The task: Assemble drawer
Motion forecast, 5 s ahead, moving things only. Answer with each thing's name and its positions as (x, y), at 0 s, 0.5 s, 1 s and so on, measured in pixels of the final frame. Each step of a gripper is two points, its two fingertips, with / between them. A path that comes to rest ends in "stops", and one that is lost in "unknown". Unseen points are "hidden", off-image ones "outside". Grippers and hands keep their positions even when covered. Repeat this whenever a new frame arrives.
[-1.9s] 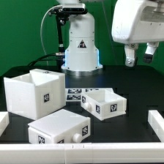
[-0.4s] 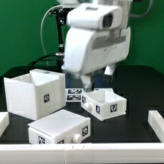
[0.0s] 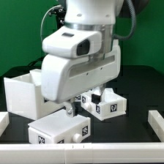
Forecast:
white upside-down drawer with knob: (59, 128) (59, 128) (59, 128) (58, 128) (57, 127) (59, 127) (44, 127) (33, 128) stops
gripper: (74, 114)/(94, 103) (73, 117)/(93, 106) (70, 134)/(90, 122) (69, 140)/(90, 126) (68, 140)/(86, 129) (75, 136)/(80, 133) (64, 136)/(68, 132) (49, 135)/(54, 132) (41, 134)/(59, 123) (43, 105)/(69, 98) (43, 105)/(70, 99)

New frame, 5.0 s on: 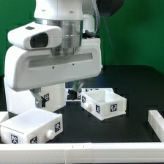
gripper: (43, 105)/(70, 99) (39, 87)/(68, 84) (37, 78)/(67, 78) (43, 73)/(72, 74) (42, 74)/(64, 75) (45, 72)/(66, 74) (43, 71)/(62, 72) (45, 78)/(63, 80) (42, 80)/(63, 82) (43, 82)/(64, 84) (40, 78)/(60, 80)

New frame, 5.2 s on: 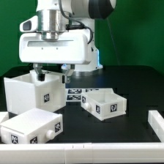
large white drawer housing: (35, 93) (35, 93) (35, 93) (35, 93) (33, 92) (32, 86) (39, 79) (45, 71) (44, 69) (38, 76) (40, 84)
gripper: (42, 80)/(63, 82) (41, 83)/(60, 85) (37, 90)/(56, 94) (41, 92)/(51, 94) (45, 93)/(47, 93) (43, 86)/(45, 87) (49, 74)/(50, 74) (55, 69)/(57, 69) (54, 69)/(55, 69) (44, 82)/(45, 82) (46, 90)/(48, 90)

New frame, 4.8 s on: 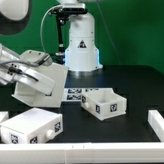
large white drawer housing: (40, 84) (40, 85) (39, 86) (37, 86) (37, 86) (38, 86) stops
gripper: (45, 88)/(46, 88) (46, 90)/(48, 90) (40, 89)/(51, 94) (28, 95)/(41, 100) (26, 84)/(40, 86) (27, 80)/(41, 81) (21, 64)/(41, 62) (20, 66)/(45, 62) (18, 65)/(44, 58) (17, 67)/(39, 60) (18, 72)/(39, 66)

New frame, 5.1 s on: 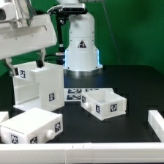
large white drawer housing: (38, 86) (38, 86) (42, 79) (46, 72) (54, 68) (78, 73) (89, 77) (114, 88) (124, 102) (137, 112) (139, 114)
gripper: (17, 74)/(38, 67) (17, 84)/(37, 77) (25, 81)/(30, 79) (27, 79)/(28, 79) (42, 51)/(43, 50) (63, 61)/(65, 61) (64, 62)/(66, 62) (94, 77)/(96, 77) (102, 90)/(104, 90) (119, 100)/(120, 99) (118, 101)/(120, 100)

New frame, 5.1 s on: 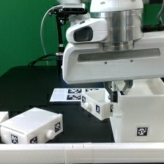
large white drawer housing: (140, 114) (141, 116) (142, 118) (142, 117) stops
gripper: (118, 101)/(120, 101) (119, 102)/(121, 102) (120, 104)/(122, 104) (120, 104)/(122, 104) (99, 98)/(133, 96) (83, 80)/(119, 76) (67, 84)/(102, 80) (51, 91)/(83, 87) (43, 101)/(72, 95) (45, 109)/(74, 102) (45, 114)/(75, 105)

